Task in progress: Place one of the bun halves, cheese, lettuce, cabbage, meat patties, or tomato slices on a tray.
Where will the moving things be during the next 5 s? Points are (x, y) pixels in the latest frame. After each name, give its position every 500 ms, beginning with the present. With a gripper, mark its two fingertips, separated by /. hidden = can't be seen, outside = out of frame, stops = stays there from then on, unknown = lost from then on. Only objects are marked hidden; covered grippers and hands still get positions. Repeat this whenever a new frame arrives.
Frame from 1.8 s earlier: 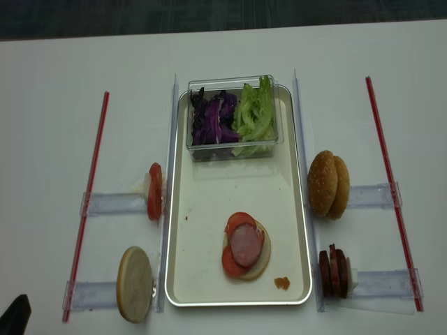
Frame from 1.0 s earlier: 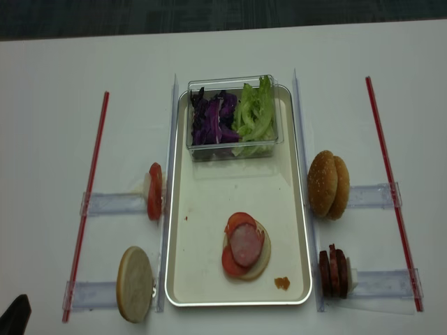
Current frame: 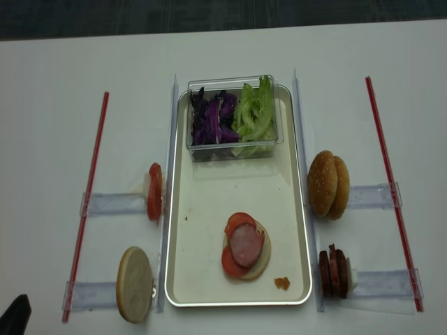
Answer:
black robot gripper: (0, 299)/(24, 295) (0, 299)/(24, 295) (0, 299)/(24, 295) (1, 296)/(28, 294) (4, 288)/(39, 288) (10, 271)/(48, 272) (24, 260)/(59, 264) (24, 257)/(58, 261) (52, 227)/(84, 230) (93, 186)/(124, 189) (121, 156)/(151, 159)

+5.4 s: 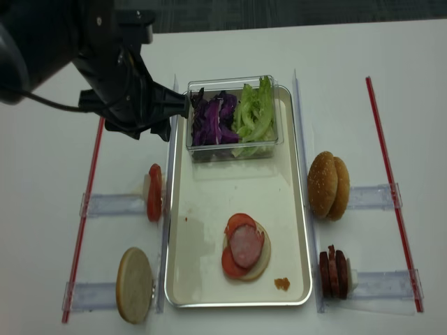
black robot gripper: (137, 138)/(167, 140) (144, 124)/(172, 124) (150, 110)/(177, 107) (168, 99)/(194, 97) (192, 107)/(217, 105) (201, 114)/(226, 112) (202, 122)/(226, 120) (209, 123)/(218, 122) (209, 119)/(217, 118) (209, 115)/(216, 114) (208, 111)/(215, 110)

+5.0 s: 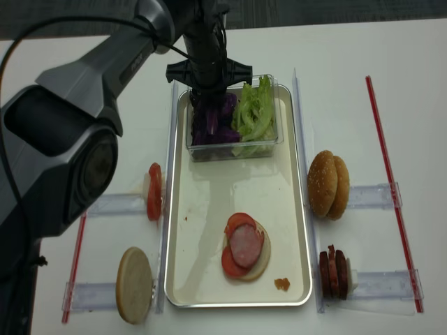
purple cabbage strip: (212, 114) (211, 105) (211, 100) (204, 105) (192, 124) (176, 159) (159, 198) (166, 214) (183, 223) (210, 229) (228, 232)
black robot gripper: (208, 110)/(215, 110) (208, 100)/(215, 100) (209, 95)/(216, 94) (204, 99)/(211, 99) (193, 113)/(200, 114) (177, 145)/(184, 146) (161, 184)/(168, 185) (167, 201)/(174, 204) (183, 214)/(189, 217) (209, 223)/(215, 228) (228, 228)/(233, 234)

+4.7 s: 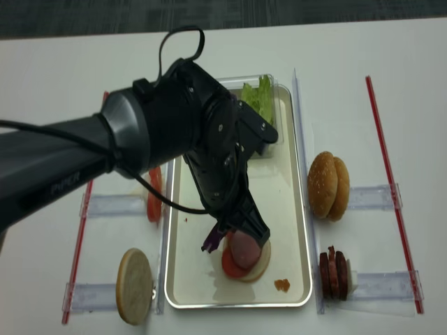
purple cabbage strip: (221, 231) (233, 232) (235, 237) (238, 240) (240, 241) stops
black robot gripper: (219, 228)/(225, 232) (234, 229)/(239, 234) (236, 233)/(241, 239) (240, 236)/(244, 242) (242, 238)/(246, 244) (242, 237)/(246, 245) (242, 237)/(247, 245) (238, 233)/(252, 250) (236, 231)/(254, 252) (238, 215)/(256, 236) (228, 193)/(248, 214)

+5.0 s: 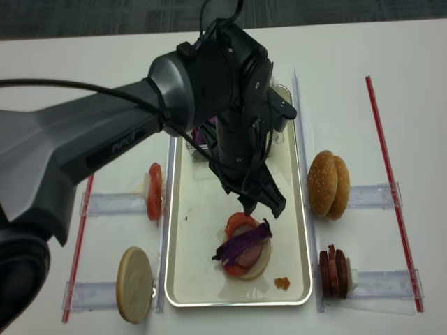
black robot gripper: (228, 193)/(248, 214) (210, 170)/(233, 189) (160, 127)/(184, 137) (108, 110)/(134, 113) (73, 106)/(99, 105) (67, 121)/(93, 120) (48, 170)/(77, 169) (27, 220)/(60, 218) (8, 259)/(42, 258) (3, 267)/(39, 267) (2, 266)/(39, 267)

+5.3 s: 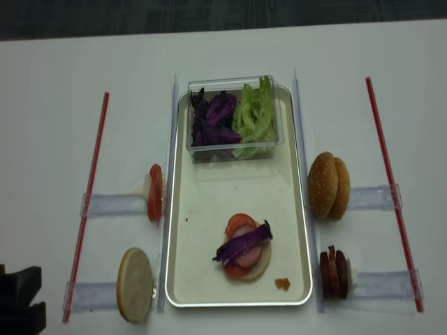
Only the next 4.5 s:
black robot gripper: (2, 266)/(40, 267) (0, 276)/(32, 275) (0, 290)/(30, 287) (0, 300)/(24, 296) (0, 306)/(26, 301) (0, 311)/(30, 304) (0, 311)/(34, 303) stops

